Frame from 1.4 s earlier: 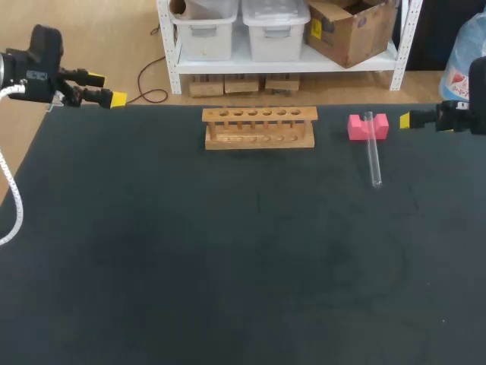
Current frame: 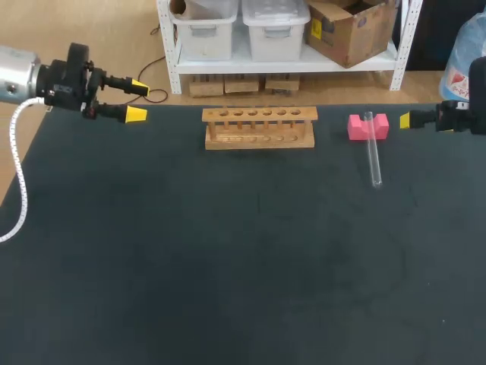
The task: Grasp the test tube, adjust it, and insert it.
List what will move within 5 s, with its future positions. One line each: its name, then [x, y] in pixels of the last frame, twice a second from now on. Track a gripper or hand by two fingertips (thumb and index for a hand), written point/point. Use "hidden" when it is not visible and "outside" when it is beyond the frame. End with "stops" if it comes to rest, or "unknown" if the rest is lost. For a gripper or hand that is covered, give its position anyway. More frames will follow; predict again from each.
robot's right gripper: [404, 124]/[438, 127] [404, 124]/[438, 127] [404, 124]/[438, 127] [396, 123]/[431, 121] [390, 120]/[429, 115] [380, 132]/[421, 127] [369, 142]/[411, 135] [356, 149]/[397, 141] [355, 151]/[394, 143] [353, 151]/[391, 144] [359, 154]/[385, 151]

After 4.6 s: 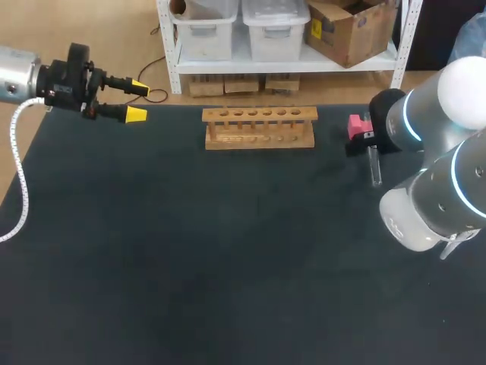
clear glass test tube: [373, 150] [373, 150] [373, 150] [374, 148] [371, 141] [349, 130] [327, 124] [306, 125] [289, 126] [290, 128] [287, 125]
robot's right gripper: [352, 152]/[390, 145] [362, 154]/[383, 151] [366, 154]/[382, 152] [370, 154]/[379, 153] [371, 147]/[380, 146] [353, 135]/[363, 135] [315, 126]/[325, 126] [291, 126]/[301, 126] [285, 133]/[295, 133] [285, 134]/[295, 134] [283, 131]/[292, 131]

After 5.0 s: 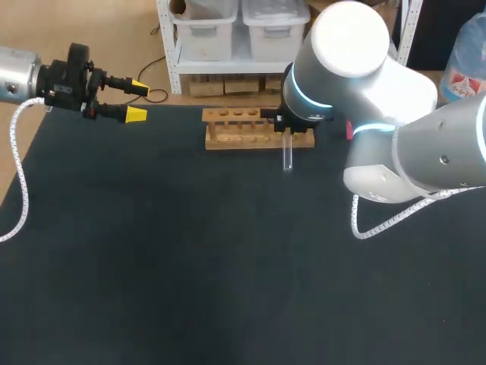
clear glass test tube: [287, 125] [292, 113] [304, 111] [306, 113] [306, 110] [305, 106] [301, 111] [296, 116] [292, 119] stops
human hand: outside outside outside outside [340, 117]/[319, 111] [316, 135]/[295, 130] outside outside outside outside outside
robot's right gripper: [283, 131]/[292, 131] [290, 119]/[300, 119] [301, 115]/[312, 115] [302, 116]/[313, 116] [302, 116]/[313, 116] [303, 116]/[313, 116] [303, 116]/[313, 117] [296, 131]/[307, 130] [290, 127]/[300, 127] [288, 126]/[297, 126] [286, 131]/[295, 131]

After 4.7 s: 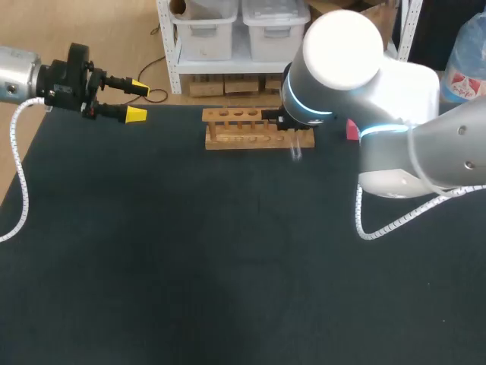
clear glass test tube: [290, 117] [289, 123] [288, 125] [285, 118] [293, 113] [299, 106] [302, 94] [302, 68] [297, 61] [292, 59] [290, 62]
robot's right gripper: [287, 128]/[297, 128] [285, 132]/[295, 132] [284, 133]/[293, 133] [280, 128]/[289, 128] [289, 119]/[299, 119] [293, 120]/[303, 120] [298, 101]/[308, 101] [295, 78]/[306, 78] [292, 68]/[302, 69] [285, 65]/[295, 65] [284, 70]/[293, 70]

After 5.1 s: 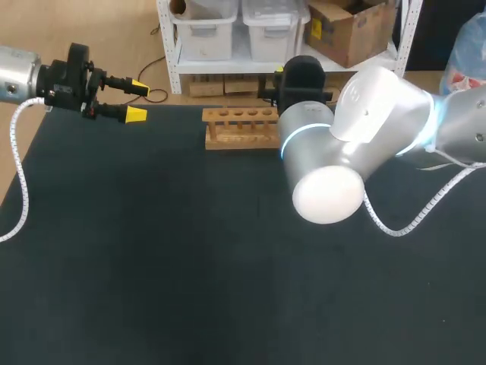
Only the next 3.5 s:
clear glass test tube: [289, 63] [290, 64] [289, 69] [286, 76] [284, 84] [281, 90] [278, 94] [278, 94]
robot's right gripper: [284, 70]/[293, 71] [284, 71]/[293, 71] [282, 78]/[292, 78] [280, 85]/[289, 86] [278, 92]/[287, 93] [276, 95]/[285, 96] [272, 96]/[288, 97] [267, 94]/[298, 97]

